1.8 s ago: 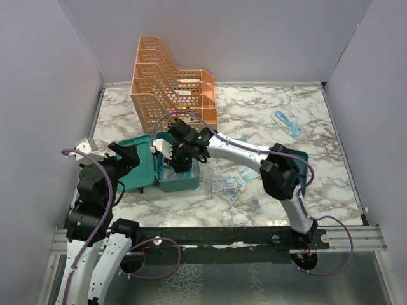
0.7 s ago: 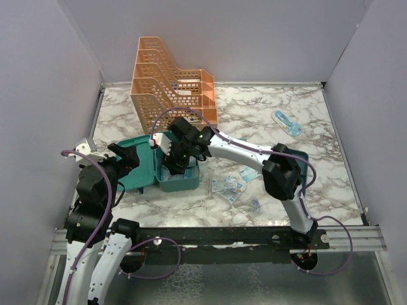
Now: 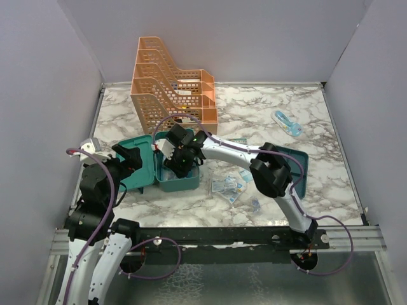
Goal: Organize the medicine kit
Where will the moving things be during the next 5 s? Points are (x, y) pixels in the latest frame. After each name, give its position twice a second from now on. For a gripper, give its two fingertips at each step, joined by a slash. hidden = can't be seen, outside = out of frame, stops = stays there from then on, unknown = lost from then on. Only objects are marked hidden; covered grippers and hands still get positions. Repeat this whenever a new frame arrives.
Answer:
packet of cotton swabs: (239, 148) (239, 148) hidden (239, 148) (239, 148) (239, 148) (240, 149) (228, 139) (199, 149) (183, 149) (178, 150)
robot's left gripper: (118, 157)/(137, 148) (119, 158)/(138, 148) (140, 149)/(160, 150) (162, 146)/(178, 155) (161, 143)/(177, 153) (159, 143)/(176, 151) (159, 143)/(175, 150) (165, 143)/(179, 144) (169, 147)/(182, 143) (171, 148)/(183, 144) (172, 149)/(183, 146)
robot's right gripper: (178, 178)/(180, 172) (178, 178)/(180, 173) (170, 148)/(177, 142) (225, 137)/(235, 136) (244, 145)/(255, 146) (242, 152)/(248, 153) (245, 151)/(246, 152) (235, 140)/(236, 140) (204, 152)/(205, 152) (185, 151)/(186, 151) (182, 152)/(183, 152)

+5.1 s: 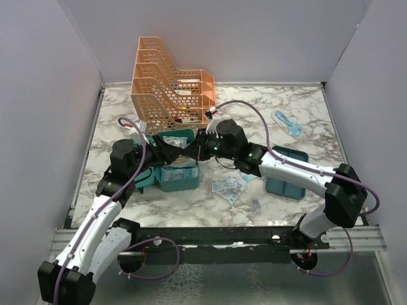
packet of cotton swabs: (177, 150) (176, 151) (177, 150) (181, 156) (180, 166) (179, 171) stops
robot's left gripper: (173, 150)/(182, 149) (172, 149)/(178, 149) (176, 147)/(179, 148) (180, 154)/(181, 156) (181, 164)/(181, 166) (183, 171)/(183, 173) (185, 163)/(186, 172) (182, 155)/(183, 164) (170, 130)/(182, 142) (168, 138)/(181, 140) (171, 146)/(184, 146)
robot's right gripper: (181, 153)/(182, 153) (182, 154)/(183, 154) (194, 151)/(201, 149) (217, 151)/(224, 150) (230, 162)/(237, 163) (231, 162)/(238, 162) (232, 164)/(238, 165) (231, 162)/(237, 163) (233, 171)/(240, 172) (231, 180)/(242, 179) (231, 183)/(241, 182)

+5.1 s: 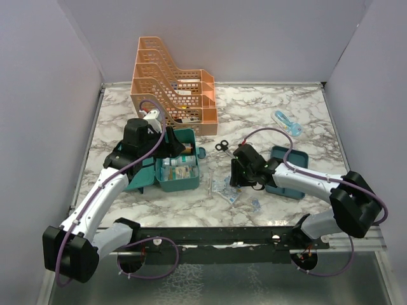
clear zip bag of wipes: (223, 184) (223, 184) (220, 173) (209, 163) (199, 165) (196, 166) (194, 162) (188, 163) (181, 166) (181, 172) (178, 173)
robot's left gripper: (172, 146)/(184, 147) (172, 144)/(184, 145) (175, 146)/(187, 146) (184, 158)/(195, 153) (193, 159)/(197, 155) (192, 161)/(197, 158) (195, 162)/(196, 162) (183, 151)/(185, 151) (178, 166)/(180, 166) (183, 173)/(185, 172) (174, 169)/(184, 167)
robot's right gripper: (231, 183)/(240, 183) (231, 182)/(233, 182) (232, 167)/(233, 167) (222, 159)/(223, 159) (210, 160)/(210, 160) (207, 160)/(208, 160) (206, 159)/(208, 159) (214, 155)/(222, 156) (218, 161)/(226, 162) (213, 164)/(222, 166) (213, 165)/(221, 167)

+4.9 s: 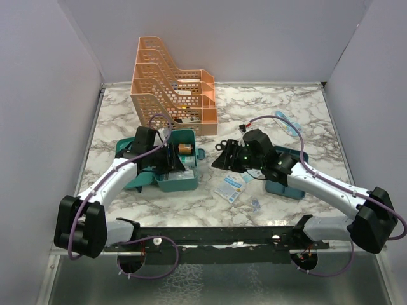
teal medicine box with hinged lid: (158, 161) (157, 161) (157, 161) (157, 161) (157, 161) (157, 161) (157, 161) (159, 161) (162, 161) (166, 165) (170, 168)
packet of cotton swabs: (177, 173) (176, 173) (176, 173) (176, 173) (176, 173) (176, 173) (176, 173) (176, 176) (176, 179) (171, 185) (165, 189)
clear zip bag of wipes: (178, 173) (176, 173) (176, 173) (176, 173) (176, 173) (176, 173) (176, 173) (176, 176) (176, 179) (170, 185) (164, 189)
robot's left gripper: (176, 170)/(184, 168) (166, 165)/(179, 163) (163, 166)/(176, 165) (166, 166)/(181, 166) (177, 175)/(184, 175) (178, 176)/(186, 177) (171, 169)/(183, 170) (163, 175)/(175, 174) (155, 172)/(167, 170) stops
robot's right gripper: (213, 165)/(221, 167) (213, 165)/(221, 167) (211, 166)/(220, 167) (211, 166)/(219, 168) (213, 169)/(221, 171) (208, 161)/(217, 162) (188, 134)/(198, 133) (193, 136)/(202, 134) (202, 148)/(208, 147) (206, 164)/(211, 163) (205, 182)/(211, 179)

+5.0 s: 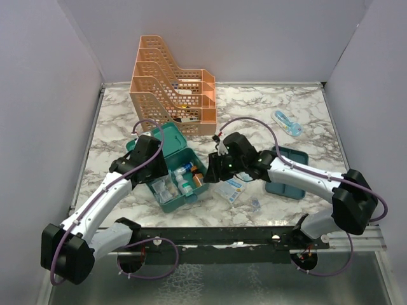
white and blue gauze packet: (230, 189) (230, 189) (230, 189) (229, 186) (228, 184) (227, 183) (228, 179) (229, 158) (204, 153) (168, 170) (163, 179)
robot's left gripper: (154, 173)/(165, 170) (152, 169)/(165, 166) (160, 157)/(174, 157) (164, 153)/(177, 154) (163, 153)/(176, 153) (159, 153)/(173, 153) (157, 154)/(171, 154) (153, 152)/(167, 152) (147, 154)/(161, 151) (127, 153)/(142, 148) (122, 159)/(137, 154)
robot's right gripper: (205, 181)/(211, 179) (214, 179)/(223, 176) (236, 188)/(246, 191) (236, 191)/(244, 195) (234, 190)/(241, 193) (233, 187)/(241, 191) (236, 188)/(237, 188) (239, 163)/(240, 163) (217, 153)/(218, 152) (176, 170)/(177, 169) (171, 185)/(172, 184)

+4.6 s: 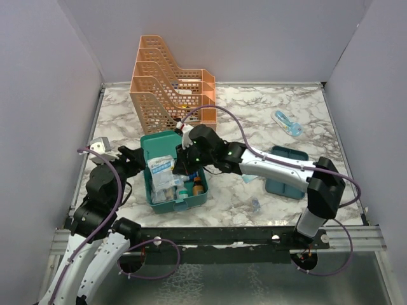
white and blue gauze packet: (163, 173) (163, 180) (163, 186) stops
robot's left gripper: (126, 154)/(141, 148) (122, 159)/(137, 154) (122, 159)/(137, 154) (123, 159)/(138, 154) (138, 144)/(160, 146) (151, 142)/(172, 145) (153, 146)/(173, 148) (154, 147)/(175, 150) (148, 151)/(169, 152) (144, 152)/(166, 152) (145, 151)/(166, 151)
robot's right gripper: (173, 173)/(174, 172) (171, 185)/(172, 185) (170, 186)/(176, 184) (170, 181)/(178, 178) (204, 157)/(214, 156) (253, 191)/(265, 192) (254, 198)/(267, 200) (249, 201)/(261, 203) (252, 202)/(258, 203) (264, 159)/(270, 161) (292, 152)/(297, 156)

